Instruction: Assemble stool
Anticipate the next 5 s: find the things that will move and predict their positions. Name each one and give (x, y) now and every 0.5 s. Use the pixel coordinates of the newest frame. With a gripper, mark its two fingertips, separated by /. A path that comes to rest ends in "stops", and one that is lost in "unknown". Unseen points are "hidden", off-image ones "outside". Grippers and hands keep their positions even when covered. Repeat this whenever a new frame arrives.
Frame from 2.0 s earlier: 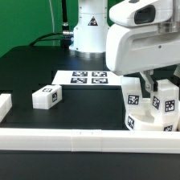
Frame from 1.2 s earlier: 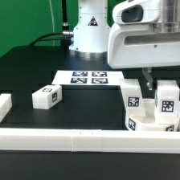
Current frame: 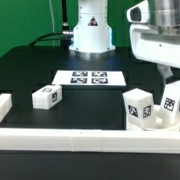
gripper: (173, 87)/outside (167, 81)/outside (167, 78)/outside (164, 78)/outside (165, 80)/outside (171, 81)/outside (175, 83)/outside outside/(175, 76) outside/(163, 78) outside/(161, 87) outside/(163, 95)

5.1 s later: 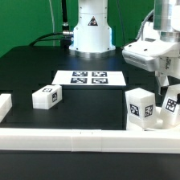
round white stool seat: (155, 125) (153, 124) (146, 120) (147, 120) (151, 120) (152, 120) (153, 122) (153, 124) stops
white tagged stool leg: (141, 108) (138, 107) (129, 103) (129, 100) (131, 100) (132, 99) (132, 98) (133, 97) (134, 97) stops
white tagged stool leg: (175, 105) (173, 105) (168, 104) (167, 106) (167, 108) (168, 109) (165, 110) (159, 111) (156, 112) stops
gripper: outside/(166, 96) (178, 103)/(166, 97) (164, 102)/(161, 93) (159, 103)/(162, 94) (159, 103)/(168, 97) (157, 102)/(172, 98) (153, 102)/(172, 100) (148, 102)/(168, 102) (140, 98)/(177, 97) (113, 70)/(152, 67) (105, 69)/(143, 66)

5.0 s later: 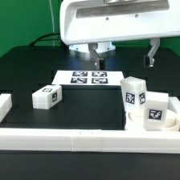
gripper: (105, 69)/(143, 66) (64, 66)/(98, 63) (43, 72)/(75, 70) (21, 72)/(51, 69) (11, 71)/(40, 69) (18, 69)/(44, 64) (25, 71)/(50, 65) (30, 85)/(54, 84) (32, 87)/(56, 86) (33, 91)/(58, 89) (30, 98)/(56, 99)

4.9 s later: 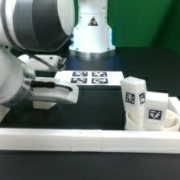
white tagged stool leg: (47, 96) (47, 96) (51, 97) (61, 90) (75, 81) (75, 83) (82, 62) (88, 65) (110, 49) (147, 43) (165, 49)
gripper: (29, 98)/(55, 100) (30, 98)/(56, 99) (40, 98)/(53, 99) (44, 99)/(57, 100) (64, 75)/(78, 77) (64, 83)/(80, 84) (71, 57)/(88, 57) (78, 58)/(95, 57) (98, 37)/(116, 34) (132, 32)/(151, 29) (158, 36)/(178, 31)

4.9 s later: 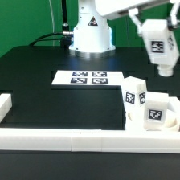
white tagged stool leg: (161, 46) (178, 60) (166, 62) (159, 68) (165, 80) (167, 81) (172, 81) (173, 86) (170, 89) (169, 89) (168, 90)
gripper: (148, 34)/(167, 30) (175, 48)/outside (161, 51)/outside (150, 53)/(169, 50) (156, 69)/(175, 67) (155, 69)/(174, 67) (164, 68)/outside (164, 71)/outside (161, 77)/outside (160, 77)/(178, 75) (157, 78)/(176, 77)

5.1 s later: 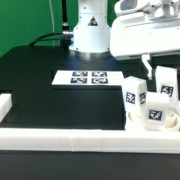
round white stool seat: (153, 125) (153, 124) (153, 123) (152, 121) (152, 121) (151, 120) stops
white tagged stool leg: (135, 97) (135, 97) (136, 95) (137, 93) (137, 93) (135, 93) (133, 93) stops
white tagged stool leg: (156, 112) (157, 112) (154, 110) (150, 108) (150, 108) (150, 107) stops
white tagged stool leg: (167, 91) (169, 91) (171, 92) (170, 94) (168, 95) (166, 94) (164, 94) stops
gripper: (158, 78)/(177, 77) (161, 78)/outside (159, 80)/(178, 79) (162, 82)/outside (160, 84)/(178, 83) (153, 85)/outside (151, 78)/outside (150, 58)/outside (147, 65)/outside (141, 65)/(178, 63) (141, 65)/(177, 64)

